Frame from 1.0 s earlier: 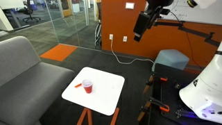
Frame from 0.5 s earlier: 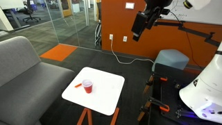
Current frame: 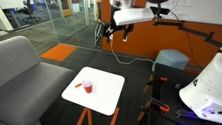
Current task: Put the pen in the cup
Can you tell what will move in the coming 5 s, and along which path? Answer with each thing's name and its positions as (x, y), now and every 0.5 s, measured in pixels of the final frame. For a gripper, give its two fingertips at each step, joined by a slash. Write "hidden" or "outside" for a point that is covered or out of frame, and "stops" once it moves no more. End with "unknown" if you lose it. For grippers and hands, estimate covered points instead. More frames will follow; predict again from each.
pen with orange cap: (82, 84) (82, 84) (82, 84) (82, 84) (82, 84) (82, 84) (82, 84) (82, 84) (82, 83) (81, 80) (82, 72)
gripper: (123, 38)/(108, 42) (104, 54)/(90, 54) (93, 65)/(81, 64) (94, 65)/(83, 62) (95, 70)/(88, 65) (92, 76)/(88, 70) (91, 78)/(87, 72) (91, 80)/(86, 75) (89, 80)/(86, 77) (88, 77)/(87, 76) (88, 67)/(87, 66)

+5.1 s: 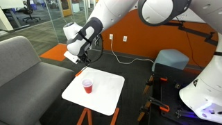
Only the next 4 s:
pen with orange cap: (82, 71) (87, 71) (87, 73) (88, 76) (88, 79) (87, 81) (87, 84) (85, 86) (85, 86)
gripper: (88, 66)/(88, 65) (91, 63)/(90, 63) (90, 64)/(89, 64) (91, 66)/(90, 66) (92, 69)/(91, 69) (88, 70)/(87, 70) (88, 70)/(87, 70) (90, 71)/(84, 70) (89, 67)/(78, 64)

